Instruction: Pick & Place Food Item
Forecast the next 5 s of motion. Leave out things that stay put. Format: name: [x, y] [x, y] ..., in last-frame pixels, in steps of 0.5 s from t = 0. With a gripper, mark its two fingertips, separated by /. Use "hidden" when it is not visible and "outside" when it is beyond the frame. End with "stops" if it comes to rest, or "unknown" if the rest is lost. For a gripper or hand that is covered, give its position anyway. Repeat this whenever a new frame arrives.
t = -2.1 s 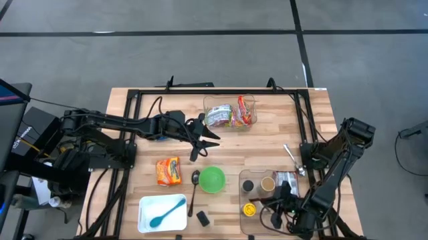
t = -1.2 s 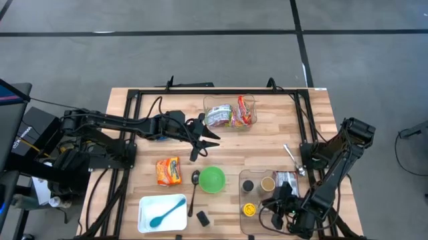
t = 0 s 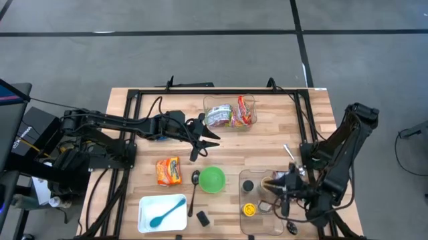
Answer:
robot's left gripper: [220, 139]/[220, 144] [215, 144]/[215, 148] [187, 156]/[186, 160] [164, 128]/[166, 132] [155, 128]/[158, 132] [154, 132]/[157, 136] [155, 131]/[160, 134] [154, 131]/[161, 133] [156, 132]/[162, 133] [157, 137]/[162, 137] [151, 139]/[155, 139]
robot's right gripper: [264, 186]/[265, 182] [260, 167]/[261, 164] [255, 155]/[257, 152] [253, 150]/[256, 148] [253, 147]/[255, 144] [251, 144]/[253, 142] [251, 144]/[253, 142] [251, 144]/[253, 142] [251, 138]/[253, 136] [250, 135]/[253, 132] [250, 135]/[253, 132]

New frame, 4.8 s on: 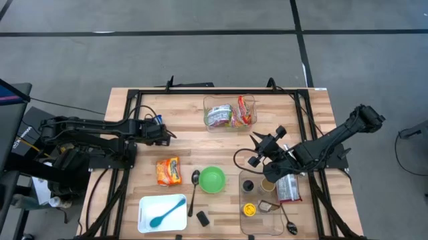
blue snack bag: [157, 128] [157, 128] [157, 128] [159, 128] [160, 127] [160, 126] [172, 125] [190, 138] [197, 148] stops
robot's left gripper: [155, 139]/[159, 139] [152, 140]/[156, 140] [155, 139]/[160, 140] [157, 136]/[163, 137] [158, 133]/[161, 134] [160, 132]/[160, 132] [173, 131]/[173, 131] [187, 136]/[187, 136] [192, 144]/[192, 144] [182, 139]/[183, 139] [181, 138]/[183, 142]

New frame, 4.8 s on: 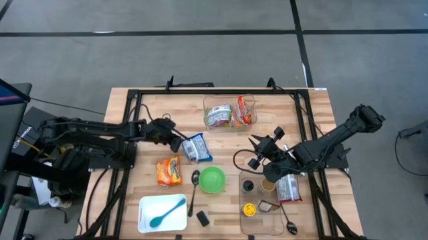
robot's left gripper: [181, 138]/[183, 140] [182, 139]/[183, 145] [181, 139]/[182, 146] [180, 141]/[182, 148] [183, 141]/[183, 148] [184, 143]/[184, 145] [186, 143]/[186, 143] [192, 143]/[192, 143] [196, 143]/[196, 143] [197, 146]/[197, 146] [199, 145]/[199, 145]

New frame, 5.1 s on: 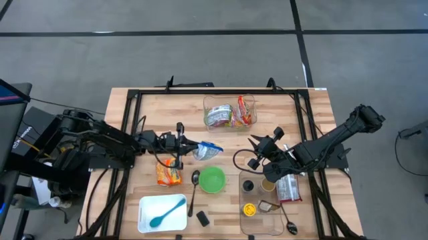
blue snack bag: [207, 150] [221, 146] stops
robot's left gripper: [202, 145]/[202, 145] [217, 141]/[217, 141] stops
robot's right gripper: [249, 138]/[251, 135] [248, 139]/[250, 136] [244, 142]/[246, 139] [237, 152]/[238, 149] [239, 152]/[240, 147] [237, 151]/[239, 140] [232, 152]/[233, 141] [232, 148]/[233, 141] stops

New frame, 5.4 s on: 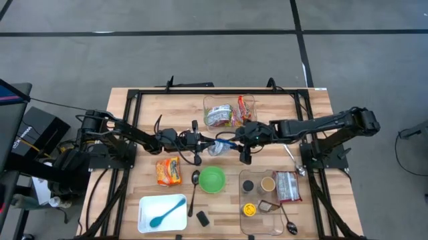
blue snack bag: [221, 147] [221, 147] [221, 148] [223, 146] [225, 135] [228, 107] [231, 93] [225, 96] [223, 97] [224, 104] [227, 111]
robot's left gripper: [218, 142]/[218, 142] [218, 142]/[218, 142] [217, 141]/[218, 143] [211, 137]/[212, 145] [207, 136]/[208, 143] stops
robot's right gripper: [230, 147]/[231, 141] [230, 145]/[230, 143] [230, 144]/[230, 144] [230, 142]/[230, 142] [233, 131]/[233, 131] [235, 100]/[235, 100] [238, 86]/[238, 86] [232, 89]/[232, 89] [228, 90]/[228, 90] [234, 97]/[234, 97] [237, 111]/[237, 111]

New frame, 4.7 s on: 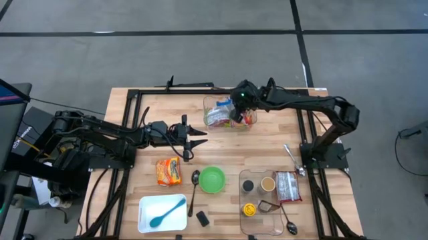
blue snack bag: [225, 108] [229, 113] [232, 113] stops
robot's left gripper: [207, 135]/[208, 140] [207, 135]/[208, 140] [207, 135]/[208, 140] [207, 135]/[208, 140] [207, 135]/[208, 140] [207, 135]/[208, 140] [207, 135]/[207, 141] [204, 141]/[204, 145] [197, 145]/[198, 149] stops
robot's right gripper: [234, 103]/[234, 103] [238, 115]/[238, 114] [241, 120]/[243, 116] [242, 123]/[245, 116] [232, 118]/[234, 113] [233, 116]/[233, 116] [233, 119]/[233, 119] [233, 119]/[233, 119] [235, 110]/[235, 110] [245, 118]/[245, 118] [242, 126]/[242, 126]

